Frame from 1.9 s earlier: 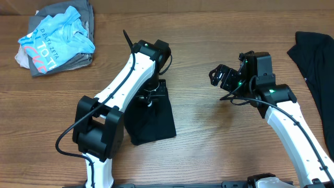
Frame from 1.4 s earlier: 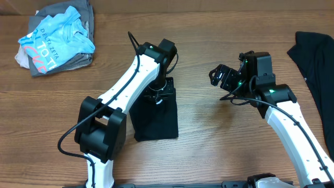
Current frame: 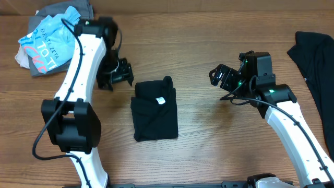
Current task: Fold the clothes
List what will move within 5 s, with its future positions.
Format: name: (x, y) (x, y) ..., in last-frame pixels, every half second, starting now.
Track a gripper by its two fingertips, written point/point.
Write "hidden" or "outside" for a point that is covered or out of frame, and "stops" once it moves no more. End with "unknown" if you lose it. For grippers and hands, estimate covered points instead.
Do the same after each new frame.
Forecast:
black folded garment: (154, 111) (154, 111) (157, 111) (160, 112) stops
robot's left gripper: (114, 92)/(132, 86) (136, 106)/(148, 101) (151, 110)/(151, 110) (173, 120)/(182, 120) (168, 110)/(179, 108) (157, 89)/(170, 87) (163, 90)/(170, 88) (177, 89)/(179, 89) (179, 87)/(179, 87) (167, 102)/(169, 102) (181, 124)/(182, 124)

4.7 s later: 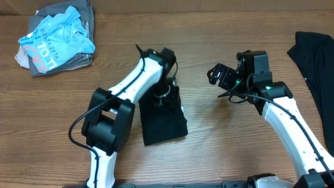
black folded garment: (162, 113) (162, 113) (163, 114) (163, 114) (163, 114) (163, 114) (165, 114) (161, 103) (153, 85) (131, 58) (90, 33)
robot's left gripper: (172, 112)/(173, 112) (183, 127)/(183, 127) (185, 132)/(186, 132) (183, 134)/(184, 134) (165, 102)/(179, 101) (131, 108)/(144, 103) (143, 109)/(158, 104) (150, 111)/(156, 108) (150, 97)/(151, 97) (115, 49)/(115, 49) (62, 22)/(63, 22)

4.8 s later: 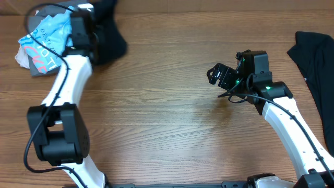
black folded garment: (106, 34) (66, 30) (61, 34) (57, 37) (55, 39) (54, 40) (55, 40) (55, 40) (55, 41) stops
robot's left gripper: (86, 28)/(87, 28) (41, 31)/(42, 30) (43, 47)/(44, 46) (30, 48)/(45, 38) (13, 43)/(29, 35) (46, 36)/(46, 36) (65, 43)/(65, 43) (33, 20)/(33, 20) (42, 39)/(42, 39) (34, 39)/(34, 39) (51, 15)/(51, 15)
robot's right gripper: (207, 75)/(228, 84) (207, 75)/(228, 84) (206, 75)/(227, 84) (206, 75)/(226, 84) (206, 76)/(227, 85) (206, 76)/(227, 85) (206, 76)/(227, 85) (206, 77)/(226, 86) (203, 79)/(222, 88) stops

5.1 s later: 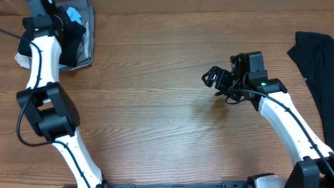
robot's left gripper: (56, 18)/(56, 18) (58, 32)/(65, 29) outside (65, 62)/(92, 53) (92, 124)/(123, 132) (96, 135)/(126, 142) (84, 136)/(116, 139) stops
robot's right gripper: (202, 79)/(222, 88) (202, 79)/(222, 89) (205, 81)/(224, 92) (230, 118)/(250, 127) (247, 141)/(264, 149) (256, 134)/(273, 146) (257, 134)/(274, 145) (261, 132)/(279, 145) (253, 107)/(276, 114) (244, 106)/(267, 107) (240, 104)/(265, 102)

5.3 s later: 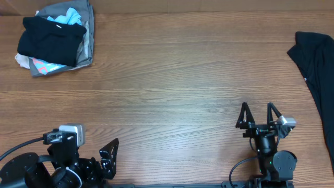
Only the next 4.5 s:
robot's left gripper: (82, 137)/(115, 138) (82, 137)/(115, 138) (82, 137)/(115, 138) (86, 138)/(118, 140) (101, 116)/(128, 123) (92, 110)/(118, 110) (90, 108)/(116, 107) (90, 111)/(117, 110) stops

